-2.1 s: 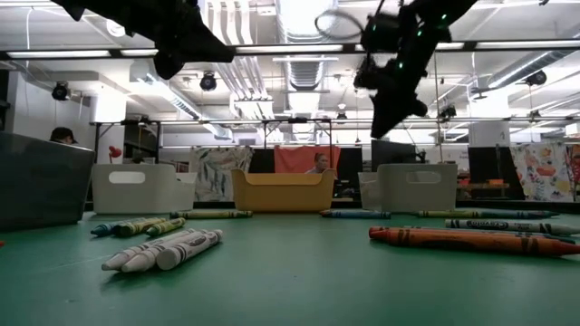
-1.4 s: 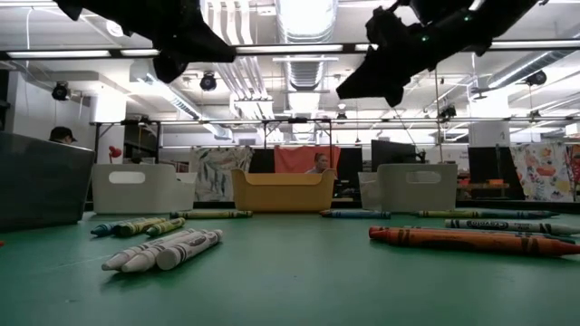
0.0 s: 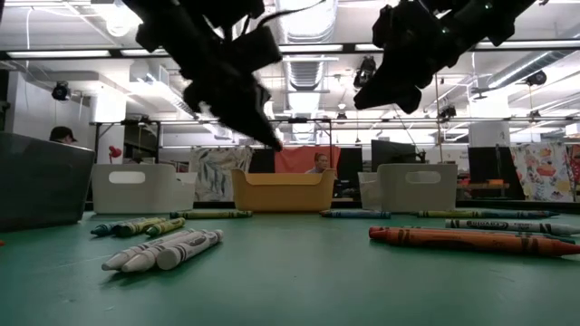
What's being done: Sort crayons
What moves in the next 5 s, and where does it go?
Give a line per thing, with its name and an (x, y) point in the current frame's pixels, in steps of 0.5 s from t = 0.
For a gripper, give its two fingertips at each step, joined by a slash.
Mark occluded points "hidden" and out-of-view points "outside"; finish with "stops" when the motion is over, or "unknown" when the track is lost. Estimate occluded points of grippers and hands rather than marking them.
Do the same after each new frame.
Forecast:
robot's left gripper: (280, 145)/(280, 145) (315, 152)/(315, 152) (304, 98)/(304, 98) (308, 113)/(308, 113) (333, 159)/(333, 159) (332, 176)/(332, 176) (339, 185)/(340, 186) (342, 200)/(343, 202) (342, 207)/(344, 210) (340, 210)/(341, 214) (342, 219)/(343, 221)
robot's right gripper: (357, 102)/(357, 106) (343, 88)/(345, 90) (346, 79)/(347, 81) (355, 91)/(357, 93) (355, 92)/(357, 92) (383, 119)/(384, 119) stops

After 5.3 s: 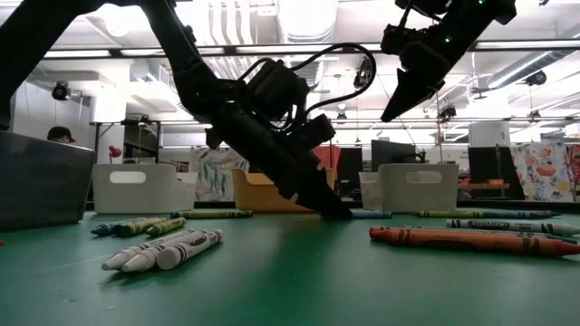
blue crayon: (357, 215) (355, 215) (324, 161) (238, 131) (166, 139) hidden hidden hidden hidden hidden hidden
robot's left gripper: (342, 220)/(344, 222) (342, 216)/(343, 216) (314, 151)/(314, 151) (217, 126)/(217, 126) (147, 146)/(147, 146) (146, 163)/(147, 163) (147, 168)/(148, 170) (170, 154)/(173, 156) (279, 99)/(282, 97) (278, 56)/(277, 52) outside
robot's right gripper: (384, 120)/(384, 120) (384, 120)/(384, 120) (383, 119)/(384, 120) (382, 118)/(383, 119) (380, 117)/(381, 117) (380, 117)/(381, 117) (380, 117)/(381, 117) (380, 116)/(380, 117) (374, 109)/(375, 110) (381, 113)/(382, 114) (384, 116)/(385, 118)

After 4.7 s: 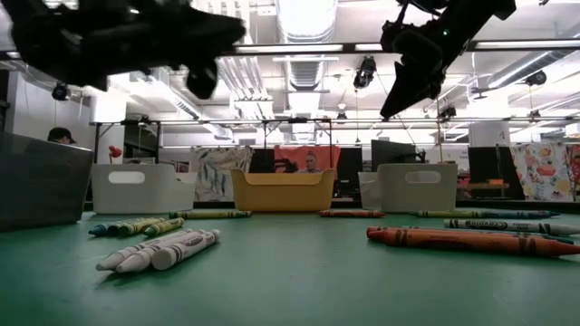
yellow crayon: (444, 215) (444, 215) (444, 215) (444, 215) (444, 215) (444, 215) (444, 215) (444, 215) (440, 214) (399, 186) (334, 140)
robot's left gripper: (239, 27)/(236, 22) outside (180, 49)/(180, 46) (147, 85)/(148, 82) (148, 86)/(149, 84) (149, 85)/(150, 84) (149, 85)/(150, 84) (150, 84)/(151, 82) (151, 83)/(152, 82) (153, 81)/(154, 79) (156, 78)/(157, 76)
robot's right gripper: (383, 115)/(384, 116) (384, 114)/(385, 116) (425, 124)/(428, 128) (457, 141)/(460, 144) (427, 163)/(428, 164) (435, 194)/(431, 193) (428, 204)/(423, 201) (429, 218)/(425, 215) (426, 218)/(425, 218) (389, 179)/(389, 179) (294, 109)/(294, 109)

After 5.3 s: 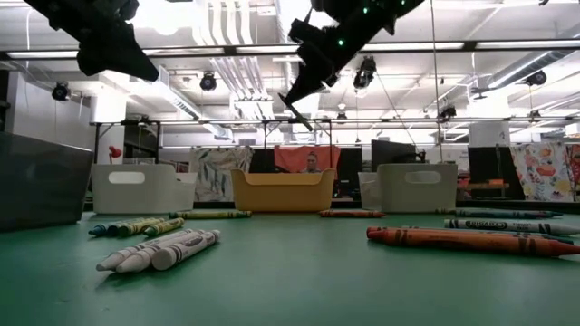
yellow crayon: (295, 112) (301, 133) (307, 155) hidden hidden hidden hidden hidden hidden hidden hidden
robot's left gripper: (156, 78)/(157, 76) (158, 79)/(159, 78) (160, 81)/(161, 79) (160, 81)/(161, 80) (160, 83)/(161, 81) (173, 86)/(174, 84) (179, 98)/(180, 95) (189, 83)/(189, 80) (204, 100)/(204, 98) (202, 80)/(201, 78) (191, 52)/(190, 49)
robot's right gripper: (289, 102)/(289, 102) (303, 139)/(303, 139) (306, 156)/(306, 156) (286, 144)/(287, 144) (284, 158)/(288, 158) (300, 117)/(303, 119) (366, 96)/(366, 99) (457, 117)/(456, 120) (503, 152)/(503, 155) (499, 145)/(499, 149) (498, 180)/(497, 180)

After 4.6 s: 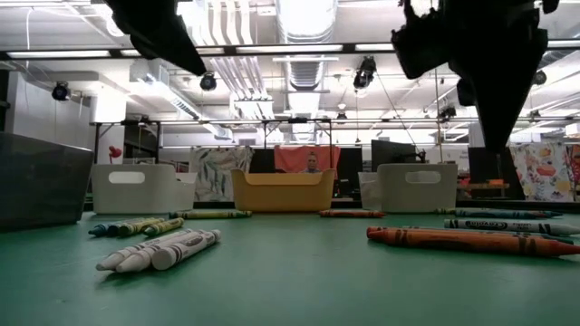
white crayon: (512, 226) (512, 226) (512, 226) (512, 226) (512, 226) (398, 148) (372, 145) (392, 158) hidden hidden hidden
robot's left gripper: (200, 71)/(199, 69) (191, 49)/(189, 47) (194, 42)/(192, 40) (194, 42)/(192, 40) (196, 39)/(195, 37) (199, 37)/(199, 35) (201, 34)/(201, 33) (203, 42)/(204, 41) (204, 44)/(204, 43) (203, 43)/(204, 41) (207, 67)/(209, 64)
robot's right gripper: (498, 150)/(497, 153) (493, 188)/(492, 188) (486, 209)/(487, 207) (468, 223)/(468, 221) (469, 237)/(469, 237) (369, 140)/(370, 140) (357, 142)/(357, 142) (384, 172)/(384, 172) (386, 185)/(388, 184) (380, 167)/(382, 166) (364, 108)/(366, 108)

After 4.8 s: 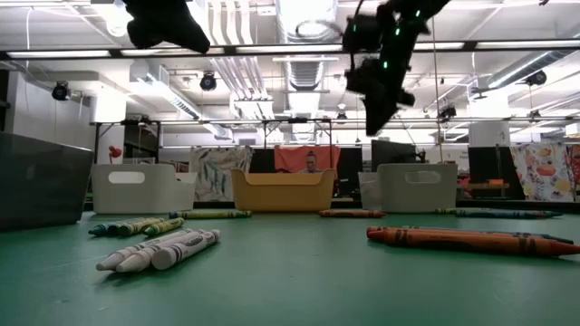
yellow crayon: (164, 226) (164, 226) (164, 226) (164, 226) (164, 226) (164, 226) (164, 226) (170, 225) (201, 174) (230, 107) (249, 53)
robot's left gripper: (206, 51)/(206, 48) (198, 93)/(201, 90) (184, 142)/(189, 138) (180, 159)/(185, 156) (168, 186)/(174, 185) (167, 206)/(181, 207) (168, 223)/(183, 225) (180, 223)/(185, 224) (202, 195)/(202, 195) (252, 24)/(252, 24) outside
robot's right gripper: (369, 131)/(371, 131) (362, 93)/(364, 94) (361, 91)/(362, 92) (357, 89)/(358, 90) (359, 92)/(360, 93) (360, 99)/(361, 100) (359, 99)/(360, 100) (359, 99)/(360, 100) (359, 100)/(360, 101) (332, 109)/(331, 111) (295, 45)/(295, 48)

